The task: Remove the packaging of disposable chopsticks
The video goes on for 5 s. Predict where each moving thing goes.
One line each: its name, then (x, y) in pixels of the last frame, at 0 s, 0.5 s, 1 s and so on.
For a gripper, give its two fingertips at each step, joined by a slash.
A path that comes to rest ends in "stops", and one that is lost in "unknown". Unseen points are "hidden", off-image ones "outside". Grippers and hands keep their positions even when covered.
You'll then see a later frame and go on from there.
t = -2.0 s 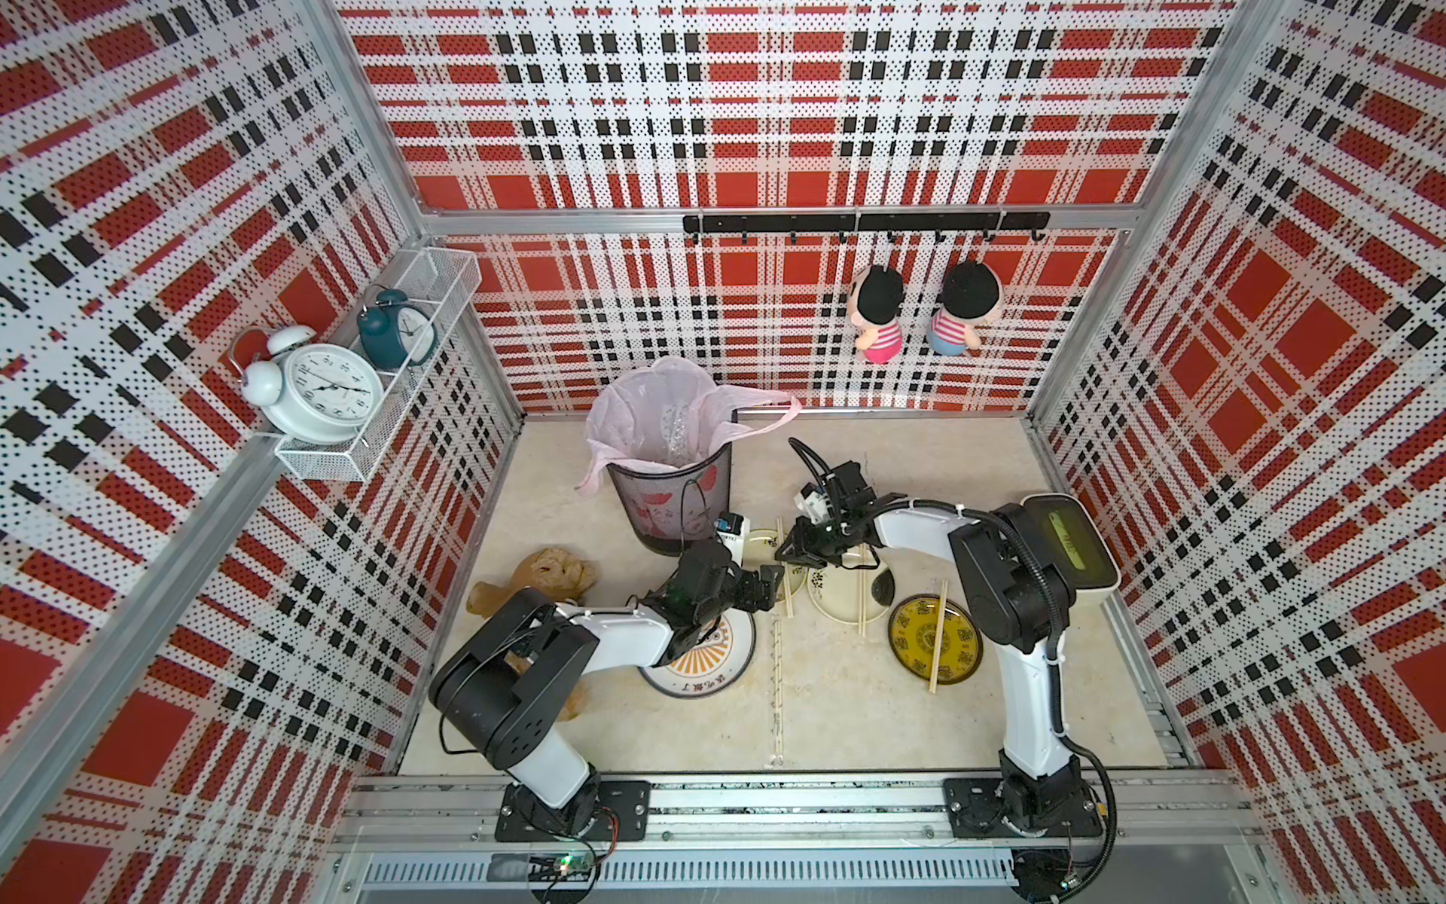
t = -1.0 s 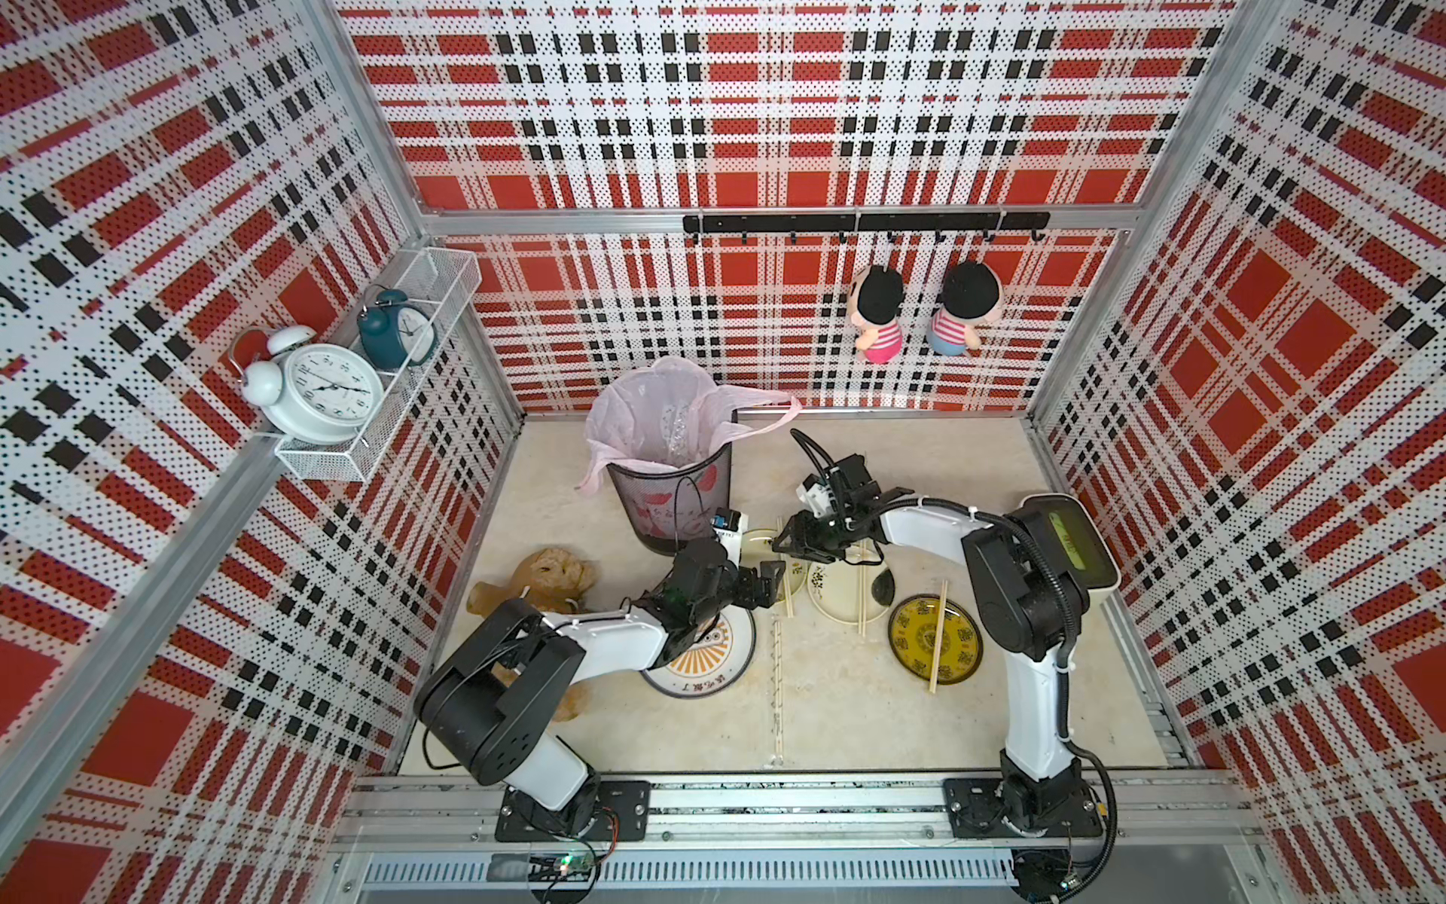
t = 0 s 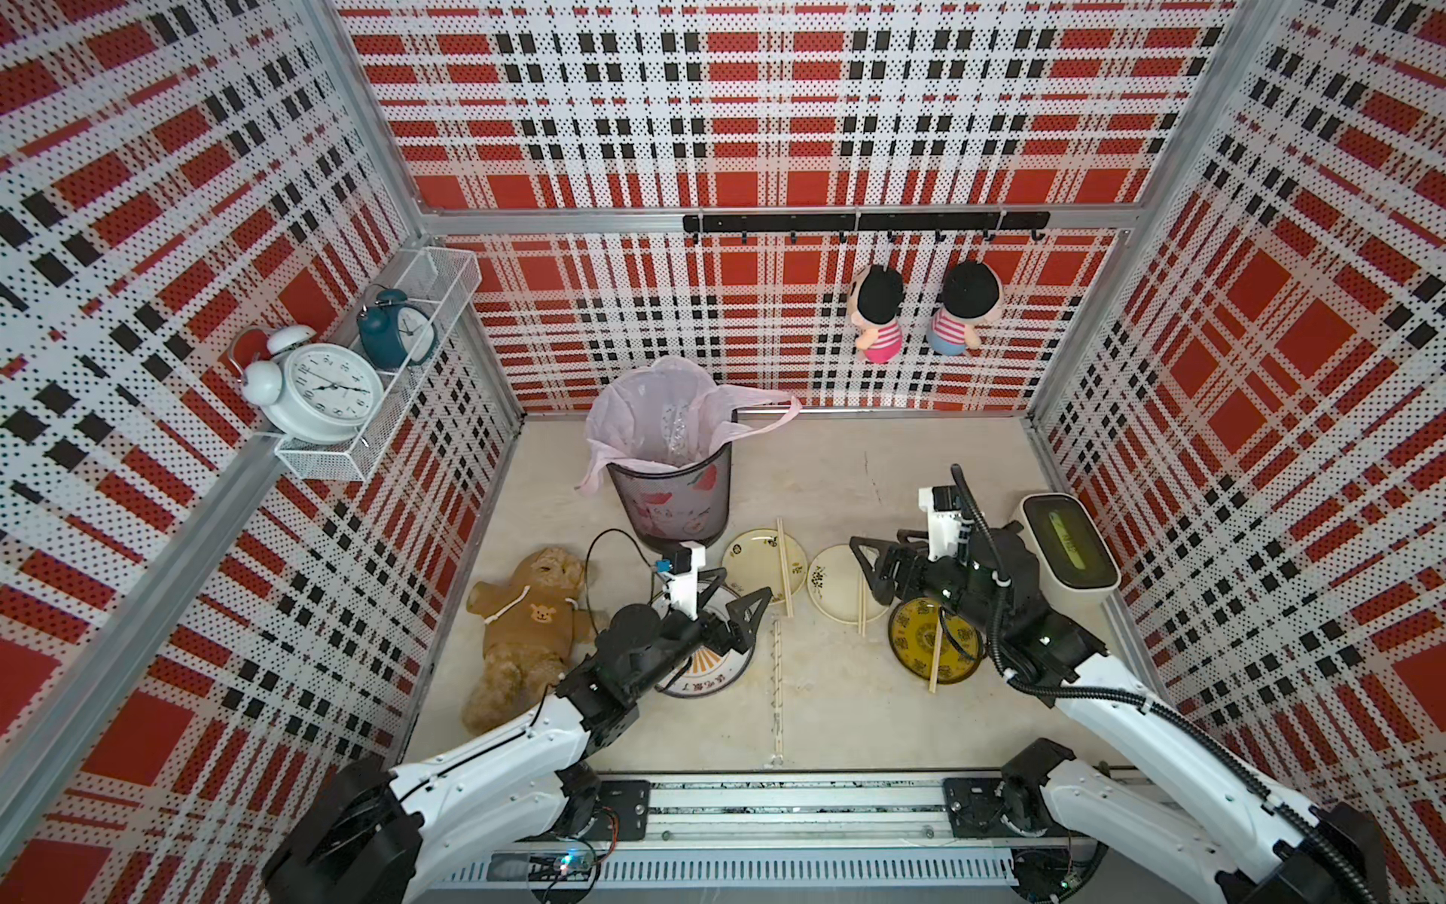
wooden chopstick pair: (777, 683) (777, 683) (782, 683) (790, 682) (807, 680) (807, 680) (812, 679) (813, 678) (821, 674) (830, 657) (839, 637)
clear plastic wrapper: (777, 692) (777, 692) (782, 692) (790, 691) (807, 687) (807, 687) (812, 685) (813, 685) (822, 681) (832, 664) (841, 644)
robot's left gripper: (726, 571)/(769, 592) (728, 613)/(764, 635) (712, 622)/(752, 636) (712, 626)/(753, 640) (733, 639)/(773, 657) (737, 637)/(777, 656) (738, 637)/(778, 657) (739, 636)/(778, 656) (741, 634)/(780, 655) (747, 632)/(783, 655) (745, 623)/(784, 643)
robot's right gripper: (852, 542)/(896, 536) (800, 636)/(846, 616) (771, 689)/(805, 669) (792, 682)/(804, 677) (802, 678)/(832, 667) (808, 690)/(822, 685) (817, 685)/(830, 679) (823, 695)/(836, 688) (835, 690)/(837, 689) (845, 680)/(847, 679) (842, 647)/(844, 646)

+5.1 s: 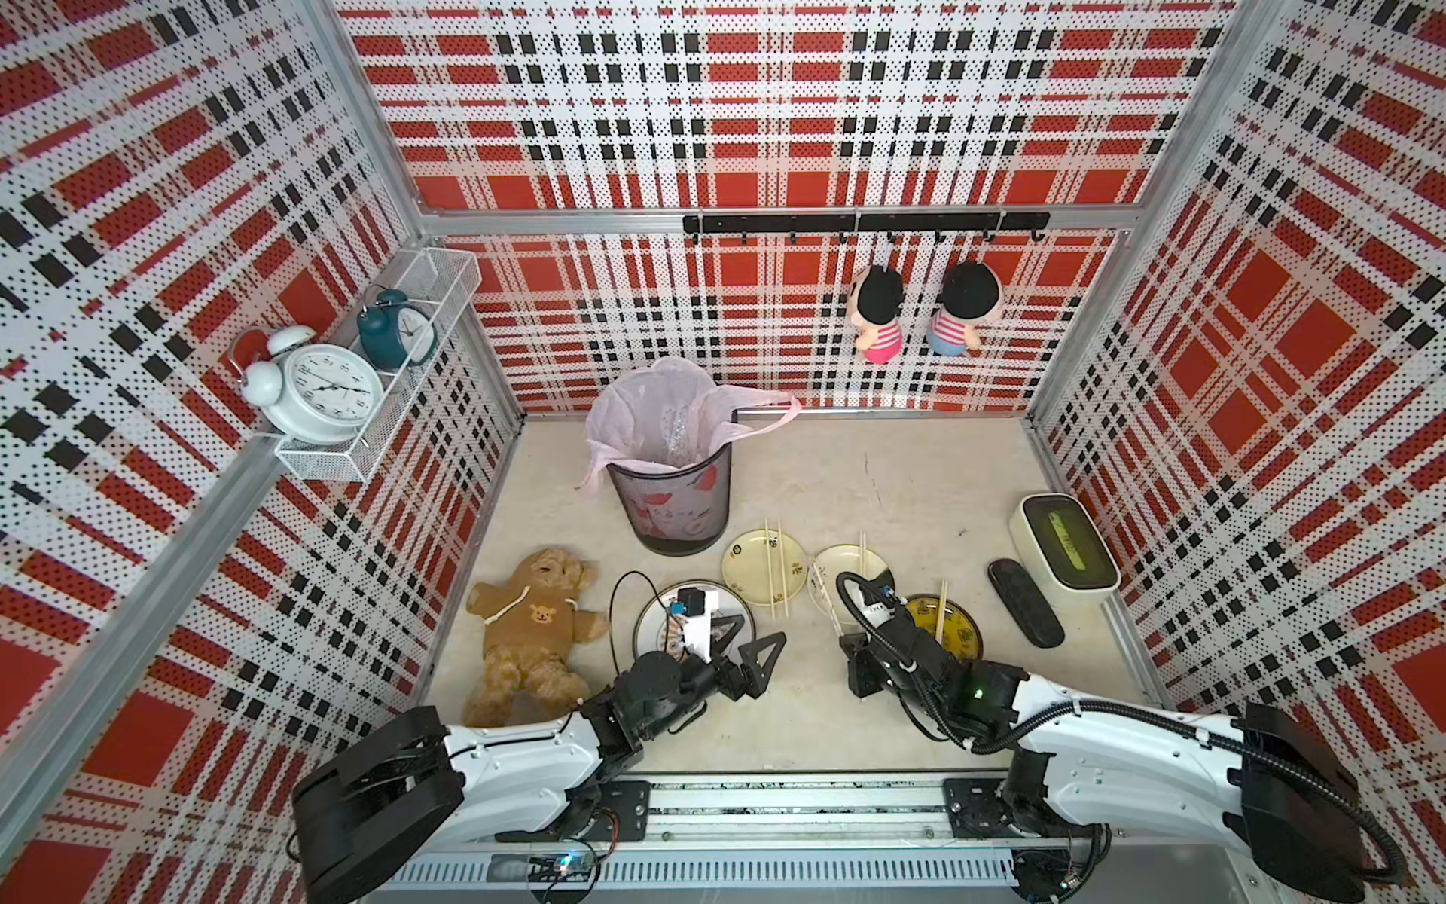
wooden chopstick pair: (841, 633) (843, 671) stops
clear plastic wrapper: (843, 640) (845, 676) stops
robot's left gripper: (743, 617)/(783, 636) (733, 613)/(776, 628) (732, 616)/(777, 630) (735, 616)/(779, 631) (736, 618)/(780, 633) (737, 619)/(781, 633) (737, 620)/(781, 634) (730, 606)/(772, 618) stops
robot's right gripper: (842, 641)/(844, 641) (847, 680)/(849, 679) (848, 683)/(850, 682) (847, 682)/(849, 681) (845, 683)/(851, 681) (844, 683)/(851, 680) (830, 681)/(857, 671) (774, 599)/(811, 587) (758, 564)/(789, 556) (772, 566)/(789, 562) (773, 565)/(783, 562)

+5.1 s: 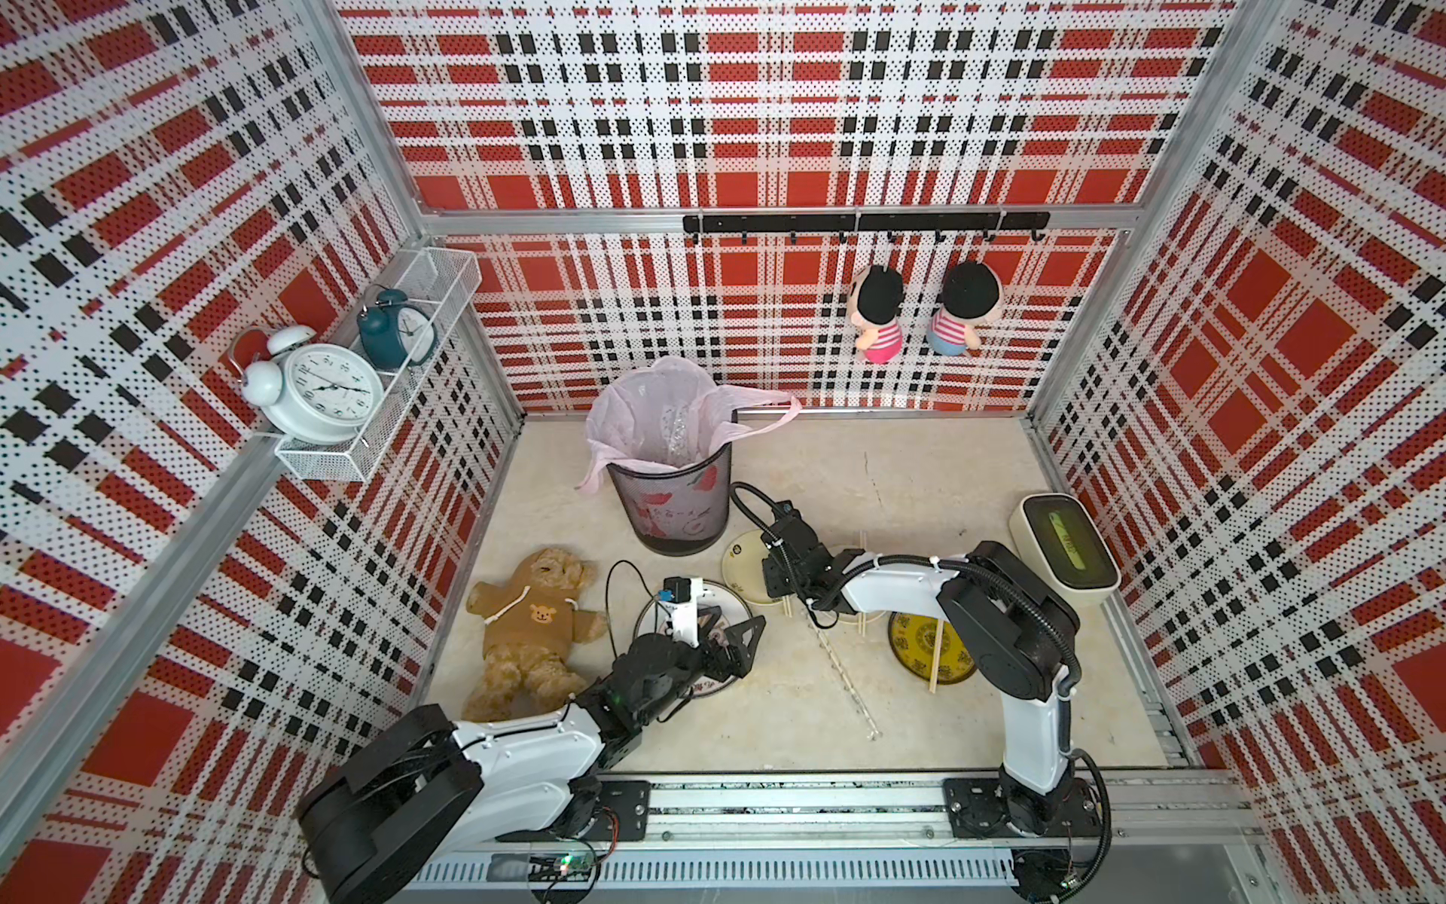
wooden chopstick pair: (843, 673) (843, 673) (843, 673) (843, 673) (843, 673) (840, 663) (825, 642) (793, 631) (781, 622) (786, 619) (798, 634)
clear plastic wrapper: (845, 678) (845, 678) (845, 678) (845, 678) (845, 678) (842, 668) (827, 647) (795, 635) (783, 626) (786, 621) (798, 636)
robot's left gripper: (720, 609)/(762, 620) (720, 610)/(762, 621) (734, 612)/(774, 630) (750, 624)/(789, 649) (748, 623)/(787, 647) (746, 622)/(786, 646) (755, 610)/(789, 637) (766, 594)/(791, 610) (774, 593)/(776, 594) (795, 597)/(796, 600) (810, 618)/(813, 625)
robot's right gripper: (772, 565)/(784, 562) (772, 567)/(797, 562) (780, 599)/(834, 579) (841, 681)/(879, 665) (844, 693)/(862, 685) (853, 699)/(855, 698) (839, 667)/(841, 666) (804, 657)/(806, 655) (781, 655)/(785, 651) (797, 670)/(806, 650) (796, 679)/(797, 675)

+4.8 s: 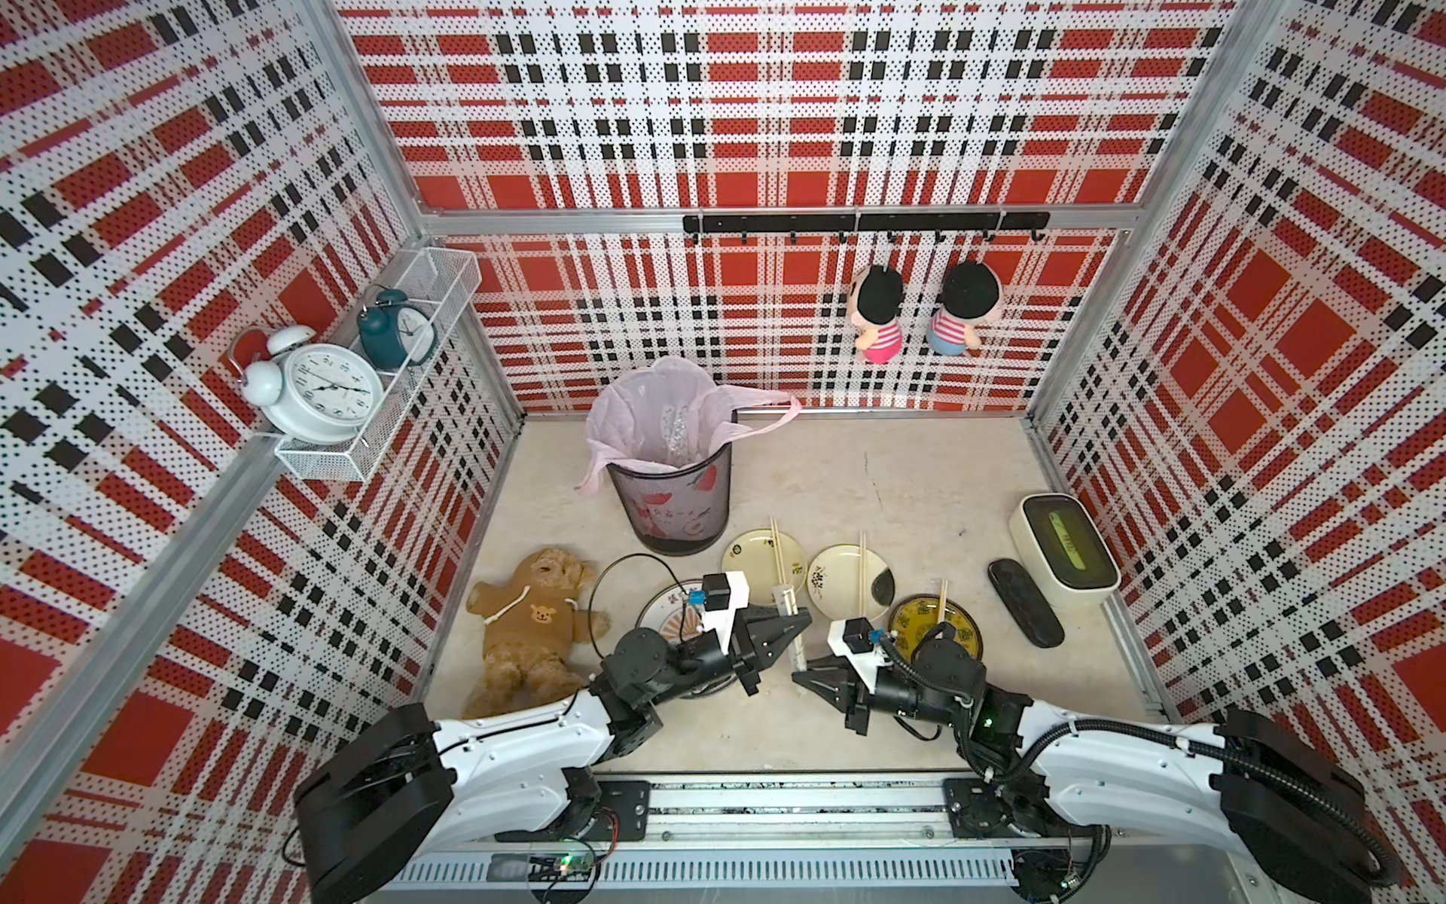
clear plastic wrapper: (795, 633) (802, 642) (807, 642) (804, 639) (803, 647) (807, 653) (810, 651) (810, 650) (807, 653) (802, 658) (798, 662)
robot's left gripper: (809, 616)/(810, 619) (803, 605)/(814, 633) (814, 619)/(815, 623) (815, 620)/(817, 624) (817, 631)/(819, 636) (818, 640)/(821, 649) (828, 618)/(840, 650) (835, 606)/(840, 618) (826, 633)/(827, 638) (806, 629)/(807, 633) (810, 643)/(811, 648)
robot's right gripper: (794, 674)/(795, 670) (798, 686)/(799, 681) (799, 688)/(800, 683) (798, 679)/(799, 674) (795, 672)/(795, 668) (797, 663)/(798, 660) (801, 654)/(802, 650) (799, 658)/(800, 654) (799, 665)/(800, 662) (805, 662)/(820, 600) (802, 630)/(804, 594)

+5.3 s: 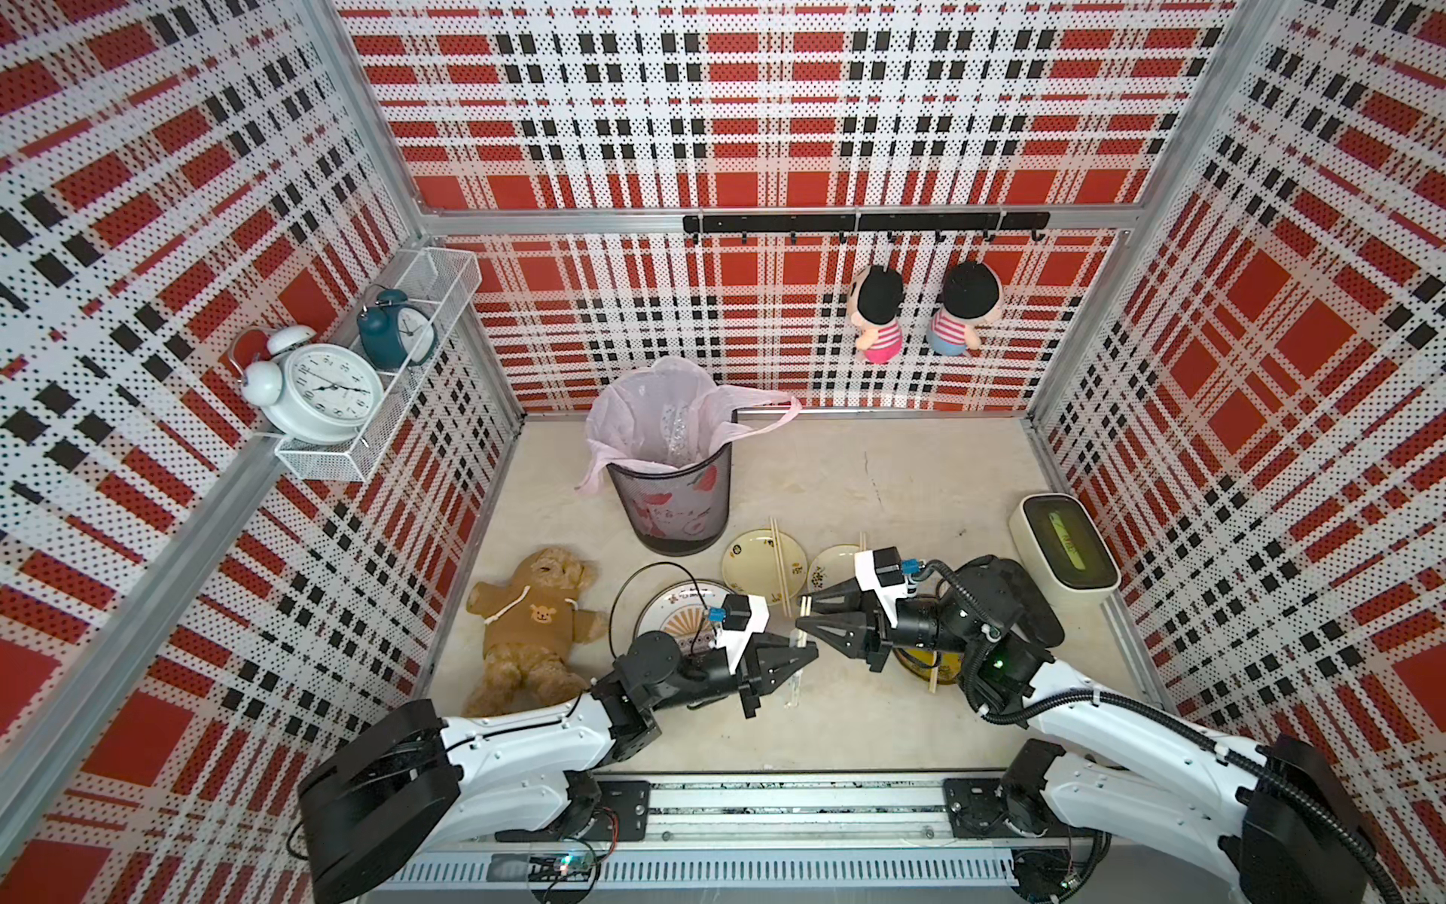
wooden chopstick pair: (802, 628) (804, 628) (807, 628) (809, 626) (810, 633) (811, 636) (810, 633) (808, 626) (810, 613) (817, 584) (821, 572)
clear plastic wrapper: (795, 664) (797, 666) (798, 666) (802, 662) (806, 672) (804, 684) (801, 690) (799, 691) (795, 687) (775, 637) (730, 472)
robot's left gripper: (815, 648)/(817, 653) (818, 648)/(819, 653) (818, 648)/(820, 652) (820, 633)/(821, 636) (827, 645)/(828, 649) (822, 658)/(826, 666) (816, 675)/(817, 679) (815, 673)/(817, 677) (815, 669)/(819, 677) (795, 641)/(796, 643) (700, 379)/(702, 379)
robot's right gripper: (797, 621)/(798, 602) (797, 618)/(797, 614) (796, 619)/(796, 617) (796, 619)/(796, 617) (803, 624)/(803, 622) (803, 624)/(803, 622) (803, 627)/(804, 610) (799, 637)/(799, 633) (801, 623)/(801, 621) (813, 574)/(813, 572) (815, 569)/(816, 568)

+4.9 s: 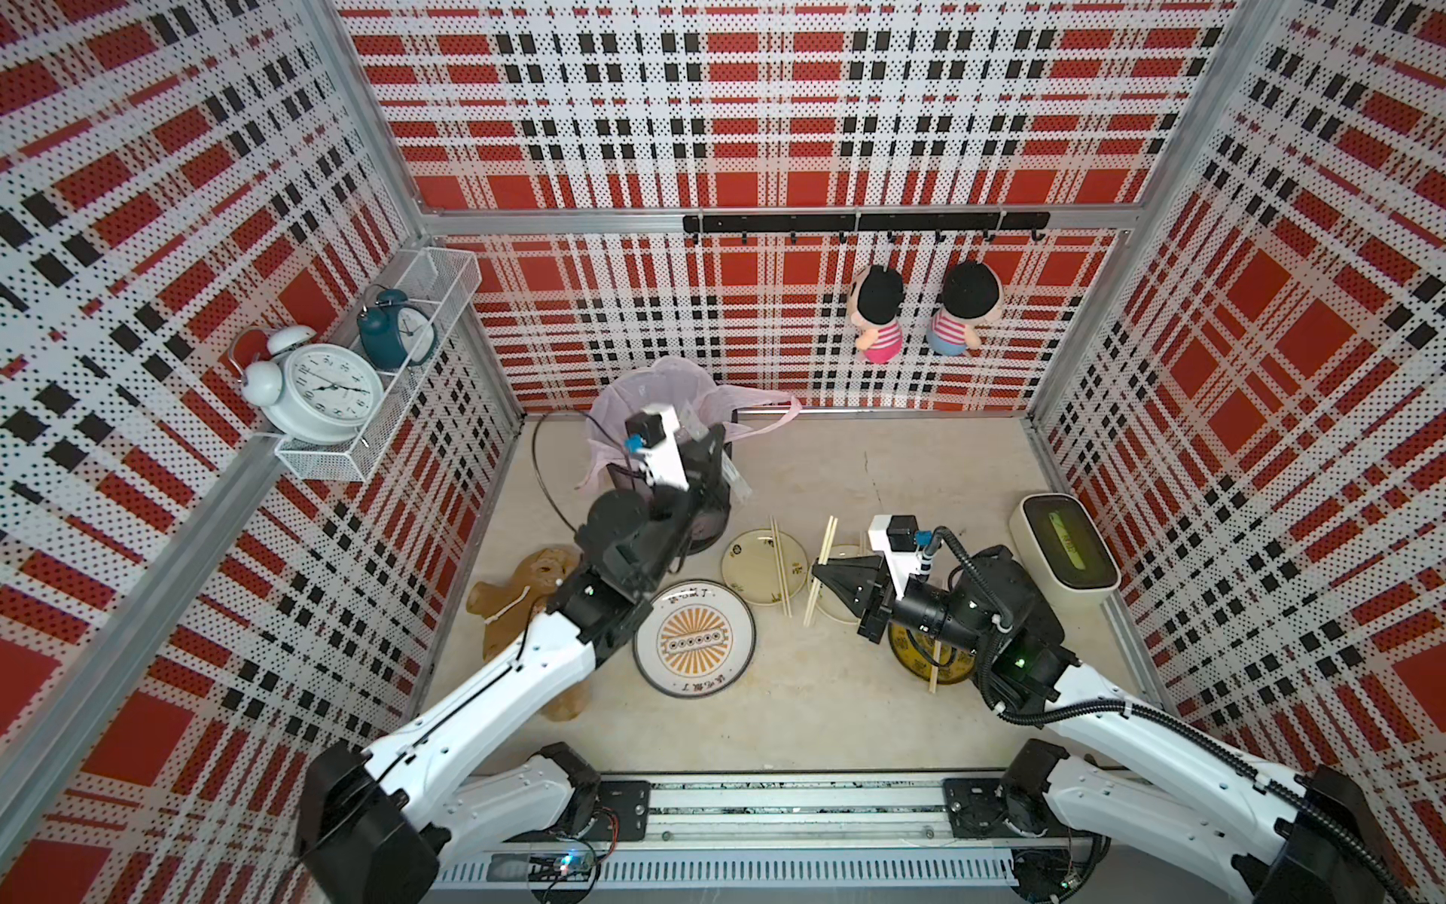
wooden chopstick pair: (820, 570) (822, 580) (822, 581) (805, 586) (760, 606) (737, 621) stops
clear plastic wrapper: (730, 472) hidden hidden hidden (669, 429) stops
robot's left gripper: (723, 430)/(725, 430) (660, 383)/(672, 380) (633, 395)/(691, 383) (615, 411)/(678, 398) (638, 510)/(696, 502) (672, 616)/(717, 616) (682, 614)/(722, 614) (690, 622)/(728, 622) (693, 620)/(730, 620) (697, 615)/(731, 614) (703, 613)/(735, 613)
robot's right gripper: (815, 566)/(816, 565) (816, 577)/(817, 576) (818, 576)/(819, 575) (803, 575)/(804, 574) (753, 592)/(754, 592) (732, 615)/(733, 615) (716, 621)/(717, 621) stops

